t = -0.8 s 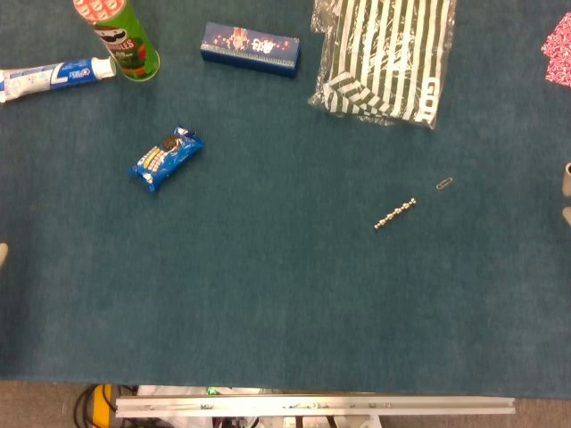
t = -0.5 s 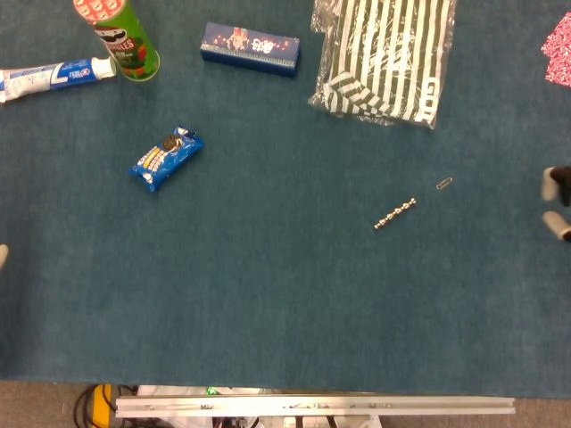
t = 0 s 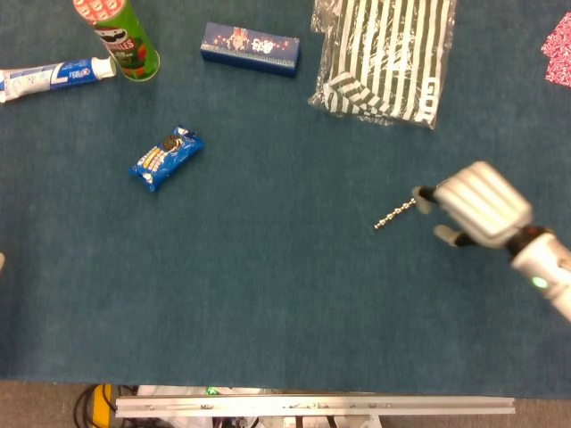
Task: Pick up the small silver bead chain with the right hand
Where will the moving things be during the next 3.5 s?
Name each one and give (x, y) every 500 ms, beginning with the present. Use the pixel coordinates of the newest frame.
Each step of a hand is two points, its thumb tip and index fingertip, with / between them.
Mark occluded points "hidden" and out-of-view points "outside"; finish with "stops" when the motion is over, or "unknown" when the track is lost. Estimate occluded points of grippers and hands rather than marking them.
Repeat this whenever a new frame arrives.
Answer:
small silver bead chain: (395, 214) (395, 214) (395, 214) (395, 214) (395, 214) (395, 212) (410, 197) (444, 184)
right robot hand: (436, 229)/(426, 211) (390, 228)/(378, 213) (389, 230)/(377, 217) (383, 227)/(374, 217) (383, 227)/(375, 218) (381, 225)/(377, 218) (393, 212)/(392, 205) (426, 200)/(425, 191)

